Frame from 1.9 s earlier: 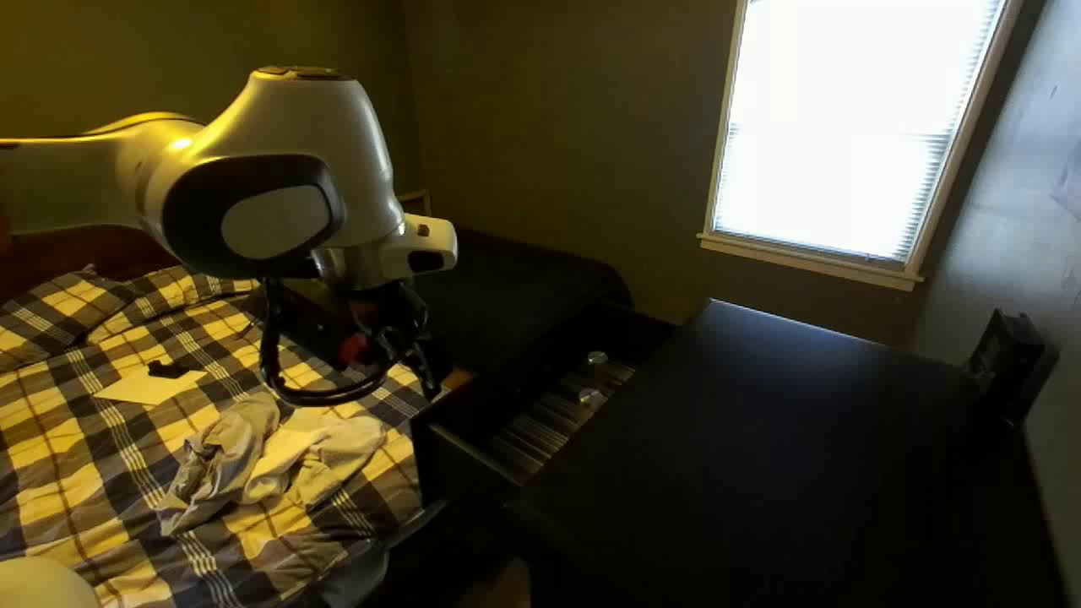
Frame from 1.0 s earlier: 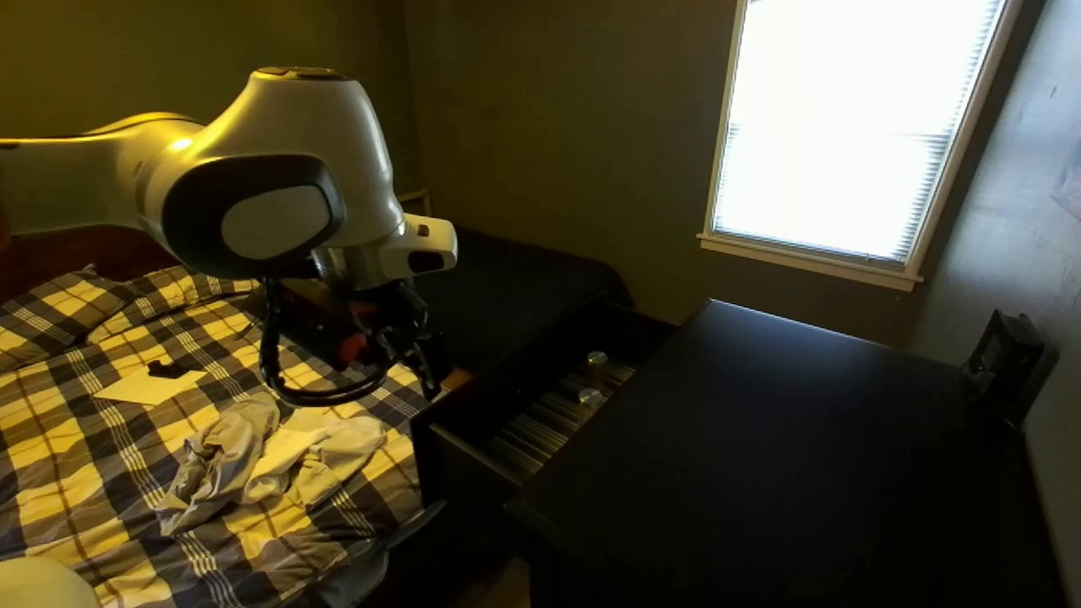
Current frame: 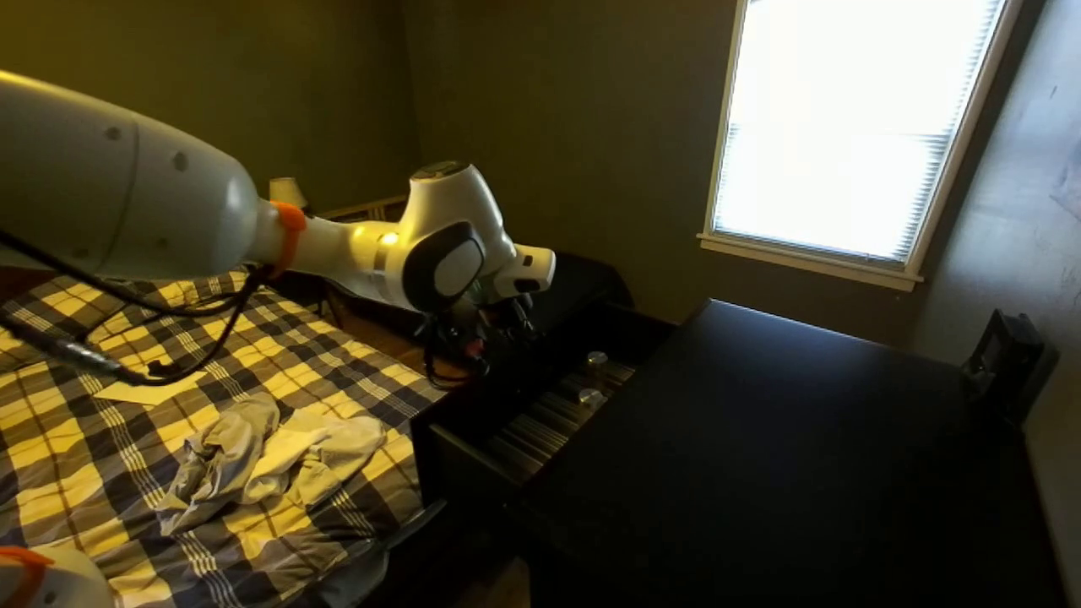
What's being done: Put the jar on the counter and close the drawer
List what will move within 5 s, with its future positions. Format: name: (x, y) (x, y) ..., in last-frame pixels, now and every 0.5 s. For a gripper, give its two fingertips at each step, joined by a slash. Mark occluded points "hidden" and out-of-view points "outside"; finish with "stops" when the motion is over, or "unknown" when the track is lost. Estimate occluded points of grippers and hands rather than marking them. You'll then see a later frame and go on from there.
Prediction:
clear jar with silver lid: (588, 414) (588, 414) (588, 414) (588, 414) (587, 413) (586, 411) (585, 408) (576, 368) (589, 313) (662, 307) (747, 365)
gripper: (549, 375)/(520, 349) (576, 367)/(562, 338) (582, 379)/(579, 350) (587, 397)/(588, 370) (588, 407)/(590, 379) (590, 411)/(592, 383) (592, 410)/(593, 395) (581, 362)/(582, 348) (579, 297)/(583, 285) (660, 290)/(671, 274) (752, 352)/(772, 333)

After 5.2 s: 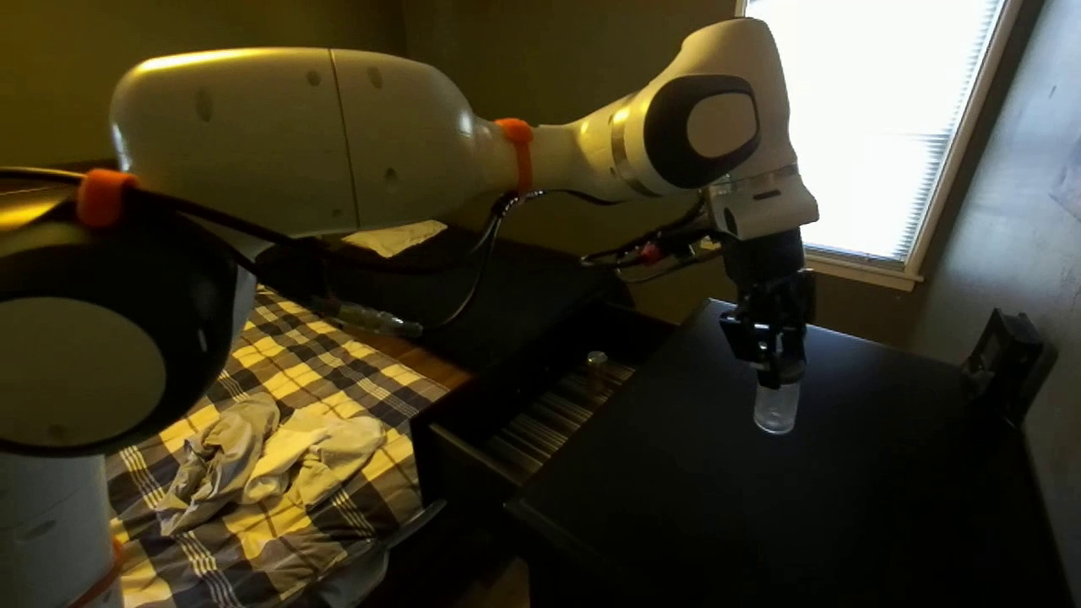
clear jar with silver lid: (779, 395) (795, 458) stops
gripper: (777, 388)/(800, 368) (796, 455)/(821, 438) (786, 440)/(825, 410) (696, 333)/(718, 299) (576, 319)/(583, 292) (511, 324)/(508, 299) (511, 323)/(508, 298) (478, 329)/(490, 306) (487, 347)/(511, 326) (492, 364)/(520, 344) (495, 374)/(526, 356)

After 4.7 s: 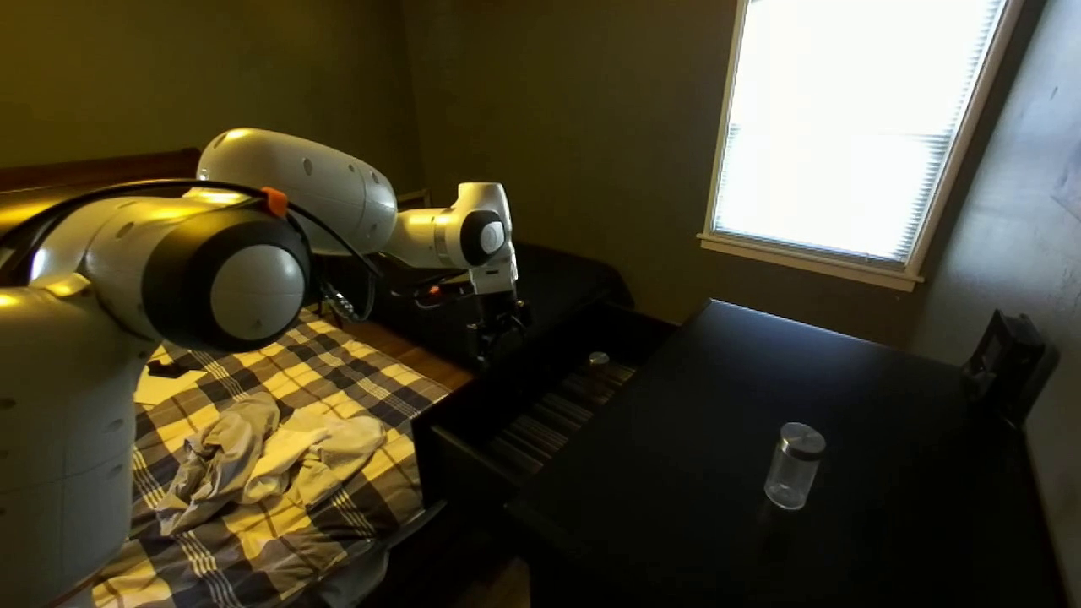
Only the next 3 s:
black dresser drawer: (547, 407) (564, 415) (581, 423) (603, 434) (633, 449) (652, 458) (652, 458)
brownish jar with silver lid: (598, 373) (613, 380) (625, 385) hidden hidden hidden hidden
gripper: (493, 369)/(522, 350) (503, 377)/(533, 358) (532, 379)/(552, 354) (554, 392)/(567, 364) (574, 405)/(590, 374) (590, 420)/(608, 388) (589, 418)/(602, 386)

